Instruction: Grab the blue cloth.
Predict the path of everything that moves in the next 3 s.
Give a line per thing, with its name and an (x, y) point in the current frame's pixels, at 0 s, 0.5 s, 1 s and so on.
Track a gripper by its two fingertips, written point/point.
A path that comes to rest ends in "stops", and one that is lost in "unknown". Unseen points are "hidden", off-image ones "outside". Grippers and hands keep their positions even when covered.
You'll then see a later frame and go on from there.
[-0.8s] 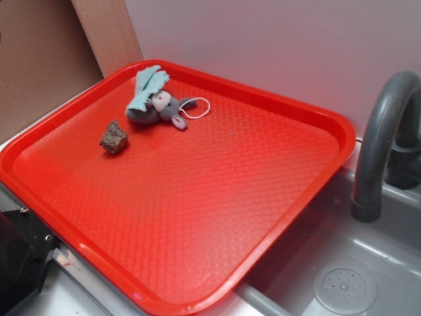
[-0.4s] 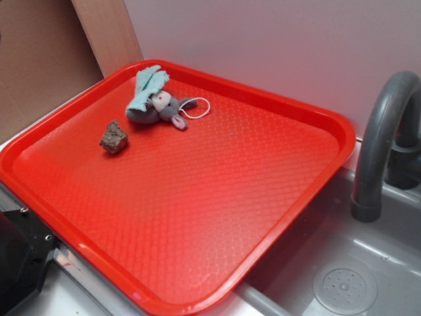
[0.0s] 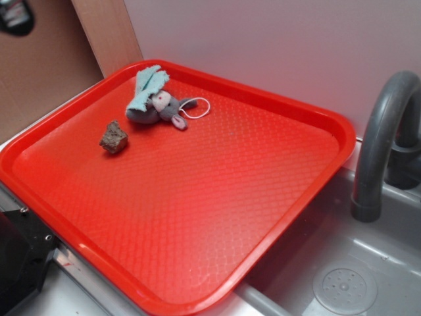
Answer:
light blue cloth: (148, 87) (148, 87) (148, 87) (147, 89) (148, 90) (142, 86) (139, 84)
gray plush bunny: (160, 110) (160, 110) (159, 110) (158, 112) (158, 113) (150, 119) (146, 123)
robot's right gripper: outside/(18, 21) (68, 4)/(114, 7) (123, 45)/(167, 52) (131, 80)/(172, 92) (140, 89)/(175, 98) (149, 95)/(162, 99) (124, 32)/(138, 34)

